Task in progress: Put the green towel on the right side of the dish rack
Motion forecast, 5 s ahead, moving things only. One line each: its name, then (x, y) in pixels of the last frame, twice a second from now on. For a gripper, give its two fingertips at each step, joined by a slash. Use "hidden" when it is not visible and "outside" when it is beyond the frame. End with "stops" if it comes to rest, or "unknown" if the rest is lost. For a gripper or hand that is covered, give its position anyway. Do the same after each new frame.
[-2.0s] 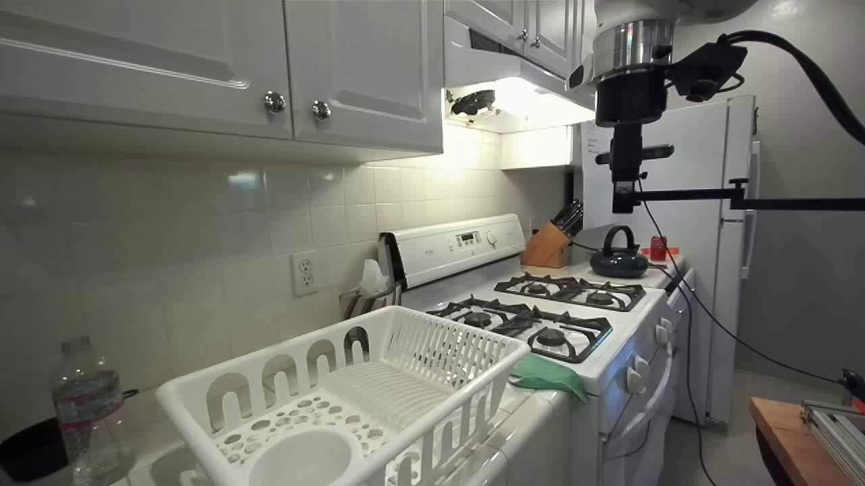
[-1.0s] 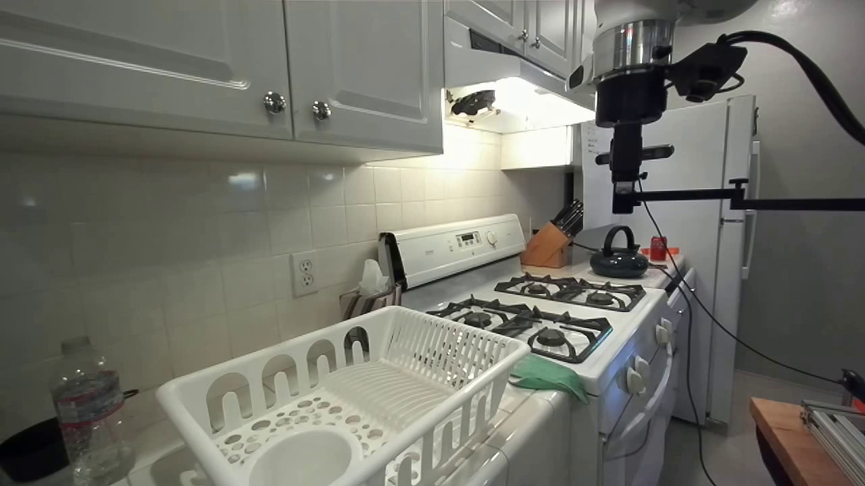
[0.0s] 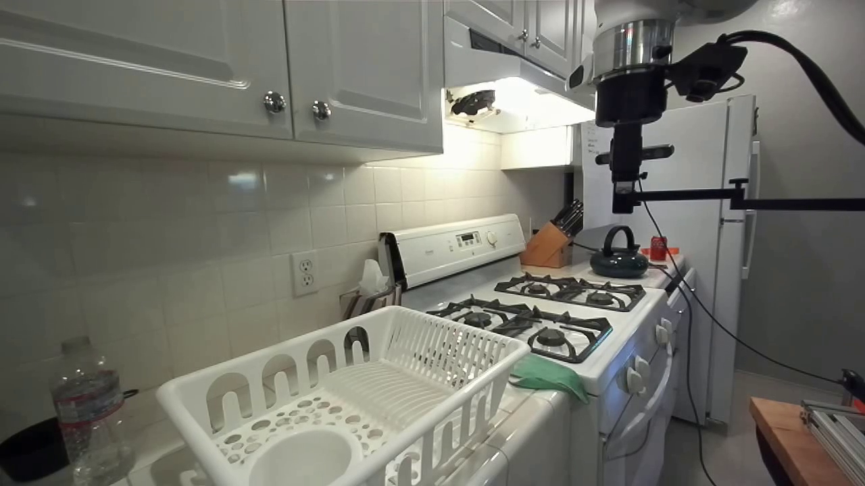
gripper: (621, 210)/(621, 213) (599, 219)/(590, 224) (561, 247)/(549, 256) (578, 279)/(567, 290) (588, 289)/(578, 301) (588, 290)/(578, 301) (588, 290)/(578, 301) (589, 298)/(576, 310) (584, 318)/(571, 333) (588, 338)/(575, 356) (577, 349)/(562, 366)

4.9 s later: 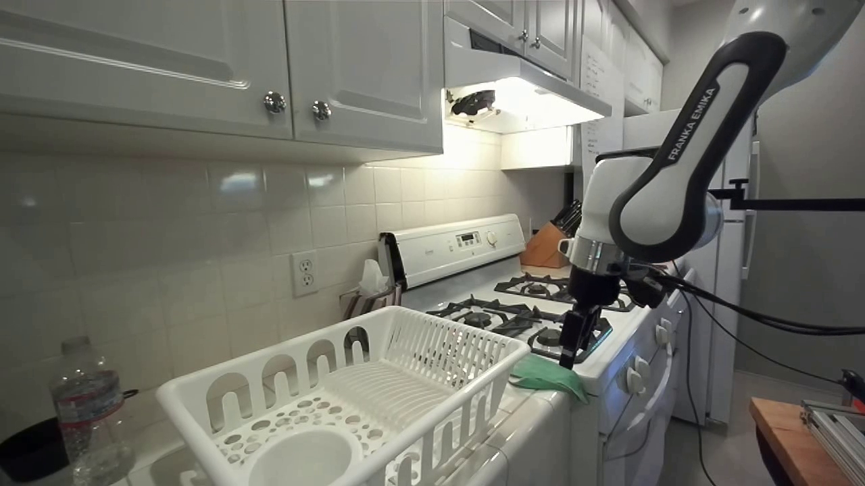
green towel: (547, 375) (547, 375) (547, 375) (547, 375) (547, 373) (536, 350) (525, 327) (512, 308) (497, 300) (491, 299) (484, 303)
gripper: (580, 349)/(566, 366) (557, 351)/(542, 367) (557, 365)/(544, 383) (559, 374)/(551, 386) (552, 376)/(550, 379) (556, 356)/(554, 359) (546, 322)/(543, 324) (528, 296)/(524, 297) (511, 284)/(506, 284) (503, 282)/(496, 281) (493, 290)/(486, 290)

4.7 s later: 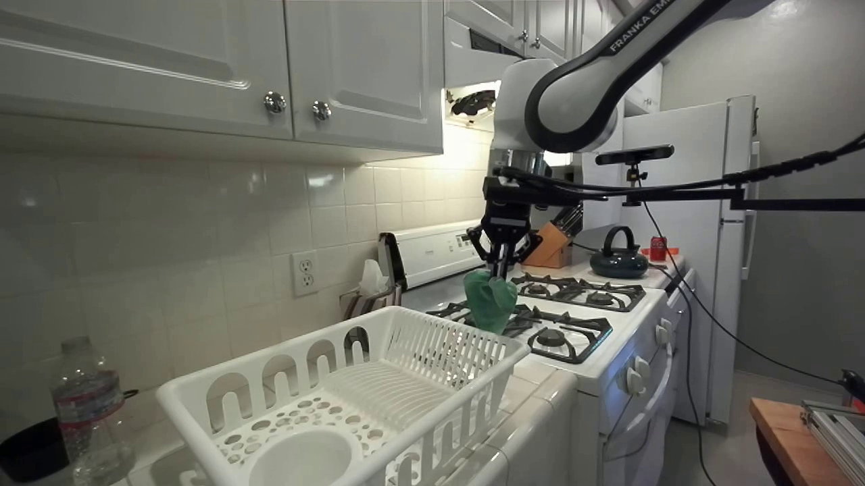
green towel: (489, 300) (481, 304) (473, 309) (469, 312) (468, 320) (469, 340) stops
gripper: (500, 283)/(494, 282) (486, 292)/(480, 291) (473, 297)/(467, 296) (469, 302)/(463, 301) (469, 305)/(463, 303) (472, 308)/(458, 304) (479, 300)/(442, 291) (506, 285)/(458, 282) (539, 271)/(501, 276) (554, 263)/(533, 274) (554, 259)/(540, 270)

